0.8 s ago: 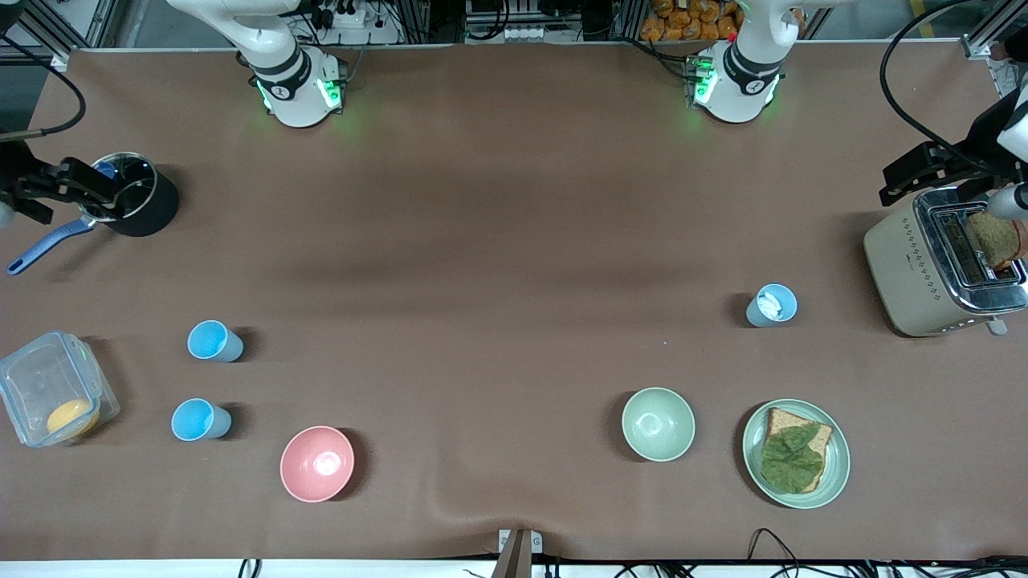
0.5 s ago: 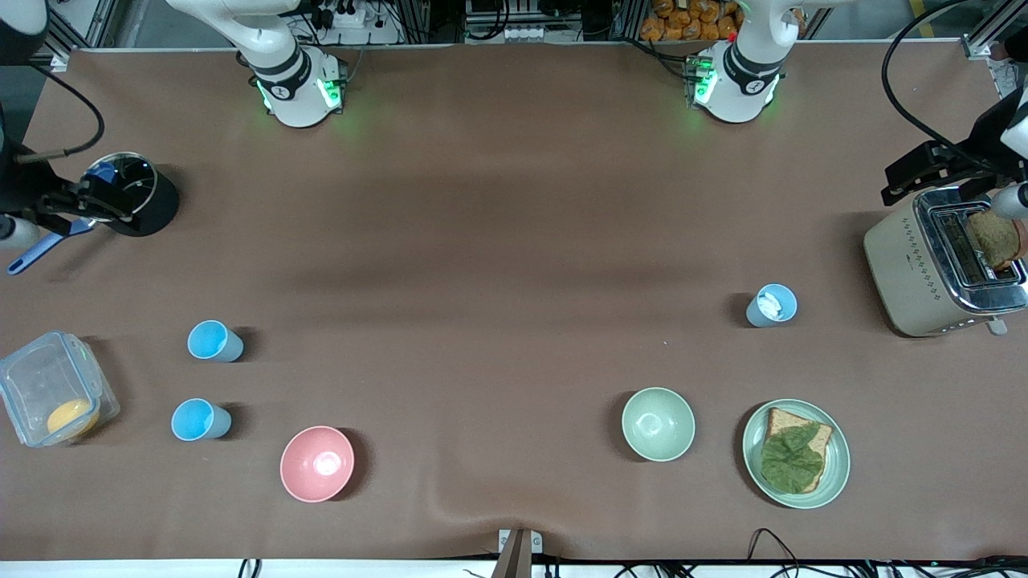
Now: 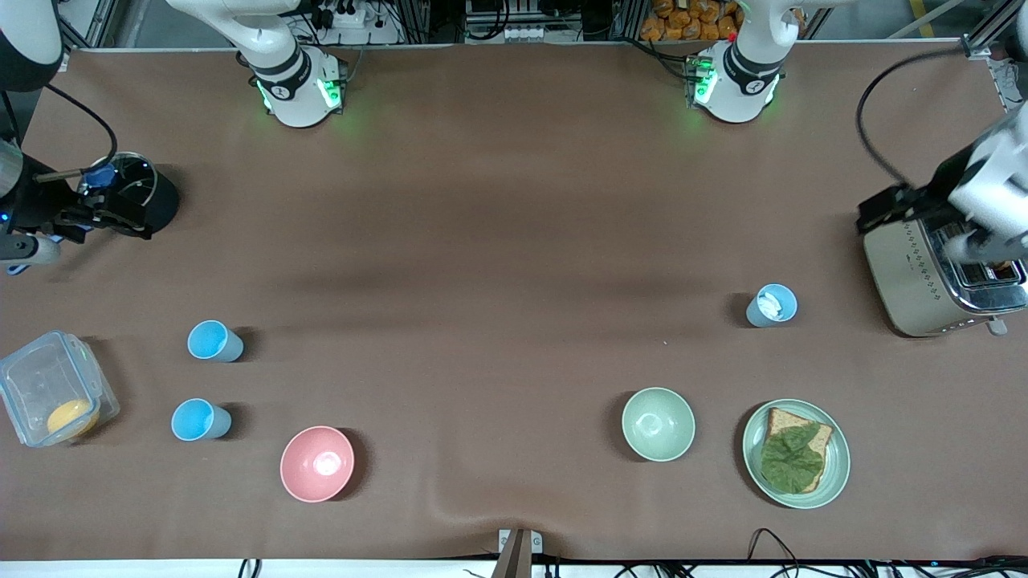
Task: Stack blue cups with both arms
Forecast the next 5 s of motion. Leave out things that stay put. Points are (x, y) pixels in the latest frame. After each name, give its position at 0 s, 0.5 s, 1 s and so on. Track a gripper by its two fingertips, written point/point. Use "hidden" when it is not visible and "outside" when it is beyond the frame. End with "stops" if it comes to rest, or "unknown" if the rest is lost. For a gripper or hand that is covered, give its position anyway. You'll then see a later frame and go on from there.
blue cup: (215, 340) (215, 340) (215, 340) (215, 340) (215, 340) (218, 339) (225, 331) (231, 308) (285, 270) (366, 255) (450, 252)
pale blue cup with white inside: (771, 305) (771, 305) (771, 305) (771, 305) (734, 313) (655, 309) (518, 276) (483, 275) stops
robot's left gripper: (863, 228)/(928, 224) (814, 281)/(866, 278) (787, 297)/(831, 293) (783, 302)/(808, 299) (786, 306)/(787, 306) (674, 310)/(675, 310) (528, 268)/(529, 268) (497, 269)/(499, 268) (480, 269)/(508, 260) (586, 250)/(640, 232) (784, 250)/(849, 233)
robot's right gripper: (86, 237)/(147, 233) (90, 267)/(145, 269) (100, 319)/(144, 327) (151, 333)/(189, 343) (186, 330)/(221, 342) (199, 332)/(218, 339) (215, 327)/(216, 328) (203, 302)/(205, 303) (255, 264)/(256, 264) (374, 234)/(376, 235) (439, 245)/(441, 246)

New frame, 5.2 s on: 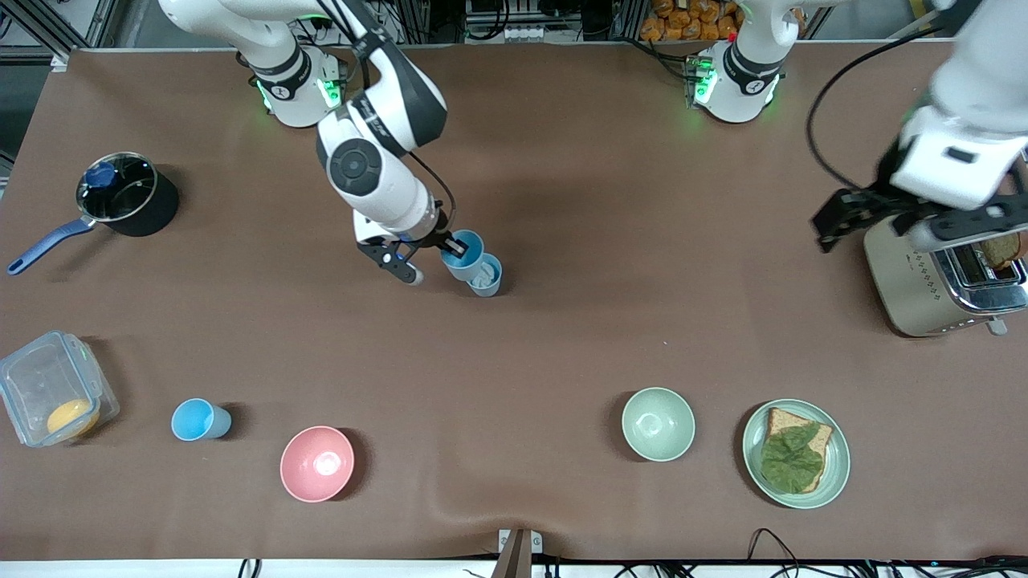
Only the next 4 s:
robot's left gripper: (824, 248)/(891, 231) (880, 218)/(948, 206) (889, 212)/(957, 199) (880, 210)/(948, 198) (876, 204)/(944, 192) (879, 202)/(947, 189) (876, 207)/(943, 195) (877, 206)/(944, 194) (883, 199)/(951, 186)
robot's right gripper: (452, 248)/(453, 248) (461, 254)/(462, 255) (466, 251)/(467, 252) (455, 246)/(474, 260) (403, 237)/(439, 263) (267, 232)/(308, 244) (169, 223)/(211, 222) (66, 207)/(125, 200) (34, 216)/(91, 209)

